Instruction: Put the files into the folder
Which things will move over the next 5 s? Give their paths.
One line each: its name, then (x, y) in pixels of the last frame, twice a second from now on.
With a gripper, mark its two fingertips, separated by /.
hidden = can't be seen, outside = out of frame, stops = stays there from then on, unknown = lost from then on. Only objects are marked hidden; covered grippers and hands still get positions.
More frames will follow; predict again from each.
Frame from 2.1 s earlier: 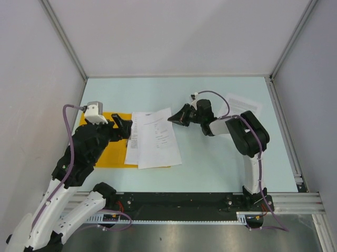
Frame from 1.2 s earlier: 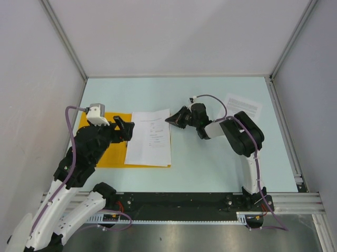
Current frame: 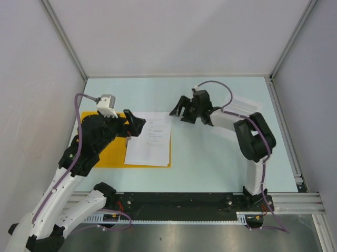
white sheet with printed paragraphs: (237, 119) (237, 119) (237, 119) (237, 119) (235, 117) (231, 115) (225, 113) (220, 112) stops
robot's left gripper: (127, 118)/(145, 119) (189, 113)/(204, 118) (223, 118)/(234, 119) (225, 125)/(234, 121) (224, 126)/(234, 120) (222, 125)/(231, 120) (220, 125)/(228, 119) (217, 125)/(225, 119) (215, 125)/(223, 119) (215, 125)/(223, 119) (211, 124)/(222, 119)
robot's right gripper: (171, 114)/(182, 119) (242, 112)/(257, 119) (250, 123)/(262, 134) (246, 124)/(258, 134) (240, 119)/(249, 129) (234, 116)/(239, 126) (233, 112)/(239, 120) (230, 110)/(234, 119) (227, 117)/(230, 128) (231, 112)/(235, 121) (235, 120)/(235, 120)

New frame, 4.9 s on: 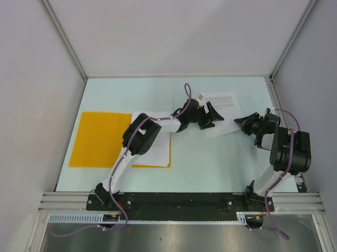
white sheet with printed paragraphs: (221, 114) (204, 107) (175, 94) (165, 113) (156, 129) (153, 130) (149, 133) (146, 135) (145, 136) (146, 137) (149, 138)
robot's left gripper: (214, 125)/(223, 119) (189, 105)/(204, 104) (128, 129)/(145, 127) (120, 133)/(137, 131) (121, 135)/(138, 132) (122, 135)/(139, 133) (123, 135)/(139, 133) (122, 135)/(139, 133) (124, 136)/(140, 133) (125, 136)/(141, 134) (122, 135)/(139, 131)
robot's right gripper: (235, 119)/(236, 121) (229, 102)/(229, 102) (172, 86)/(172, 86) (168, 107)/(168, 107) (169, 128)/(169, 128) (161, 134)/(161, 134) (158, 136)/(158, 136) (156, 141)/(156, 141) (154, 145)/(154, 145) (151, 145)/(155, 148) (161, 152)/(175, 153)

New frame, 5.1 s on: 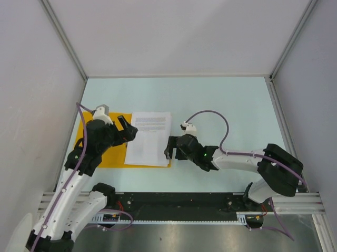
robot's left gripper: (120, 133)/(136, 129) (116, 131)/(127, 121) (114, 130)/(126, 121) (113, 130)/(125, 122) (114, 132)/(125, 123) (114, 134)/(125, 124) (115, 128)/(124, 119) (110, 123)/(120, 113) stops
robot's right gripper: (166, 151)/(181, 151) (167, 123)/(181, 123) (161, 119)/(175, 120) (158, 120)/(173, 121) (155, 119)/(170, 120) (163, 120)/(179, 119) (127, 122)/(138, 121) (129, 121)/(136, 121) (125, 123)/(130, 123) (123, 125)/(128, 125) (122, 126)/(126, 126)

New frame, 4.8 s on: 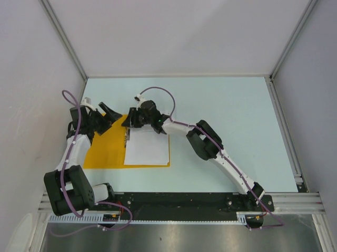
robot's left gripper: (111, 125)/(121, 115) (110, 126)/(120, 116) (110, 125)/(120, 115) (110, 125)/(120, 115) (109, 124)/(119, 114) (111, 126)/(120, 116) (109, 125)/(117, 112) (109, 132)/(116, 119) (106, 132)/(113, 119) stops
robot's right gripper: (123, 125)/(127, 125) (122, 128)/(126, 128) (121, 129)/(126, 128) (120, 131)/(125, 129) (117, 133)/(122, 131) (118, 136)/(127, 134) (127, 124)/(134, 129) (124, 127)/(127, 132) (123, 129)/(126, 134) (125, 133)/(127, 137) (123, 132)/(124, 135)

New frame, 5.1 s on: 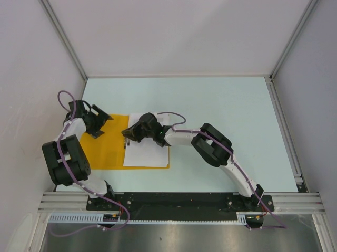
yellow folder: (122, 141) (119, 142) (118, 142) (117, 141) (118, 140) (119, 140) (120, 140) (120, 140) (122, 140) (123, 140) (130, 140)
white sheet with printed paragraphs: (147, 140) (144, 133) (141, 128) (141, 127) (141, 125) (141, 123) (142, 123) (143, 123) (144, 124) (146, 126) (154, 130)
robot's left gripper: (103, 132)/(112, 119) (104, 134)/(113, 121) (106, 137)/(114, 124) (106, 135)/(115, 123) (106, 135)/(116, 123) (107, 135)/(116, 124) (110, 133)/(121, 123) (114, 132)/(125, 124) (121, 133)/(131, 126) (124, 133)/(132, 126) (127, 134)/(137, 126)
robot's right gripper: (123, 133)/(124, 135) (123, 136)/(123, 136) (125, 141)/(125, 141) (128, 142)/(128, 142) (130, 140)/(130, 140) (132, 140)/(132, 140) (132, 141)/(132, 141) (133, 140)/(133, 140) (134, 142)/(134, 142) (134, 143)/(134, 143) (134, 145)/(135, 145)

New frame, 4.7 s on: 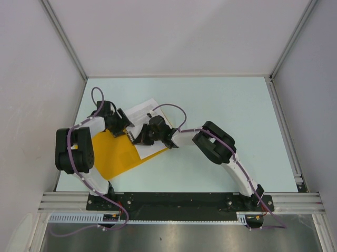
yellow folder: (125, 140) (133, 139) (147, 140) (163, 141) (163, 140) (164, 140) (169, 134) (179, 130) (193, 131) (203, 132) (202, 133)
white sheet with printed paragraphs: (148, 128) (157, 131) (171, 139) (187, 150) (188, 148) (189, 147) (195, 137) (199, 133) hidden hidden hidden
robot's left gripper: (125, 134)/(134, 126) (131, 133)/(141, 126) (156, 132)/(165, 125) (128, 118)/(140, 110) (110, 132)/(124, 124) (111, 134)/(125, 128) (122, 137)/(128, 133) (143, 124)/(151, 119) (190, 114)/(200, 111) (206, 139)/(218, 135) (165, 116)/(178, 117)
robot's right gripper: (134, 144)/(134, 144) (135, 144)/(138, 145) (163, 136)/(173, 137) (170, 138)/(176, 138) (156, 140)/(165, 140) (160, 141)/(168, 141) (167, 135)/(175, 135) (171, 121)/(188, 121) (242, 106)/(258, 116) (236, 117)/(251, 125) (193, 135)/(209, 136)

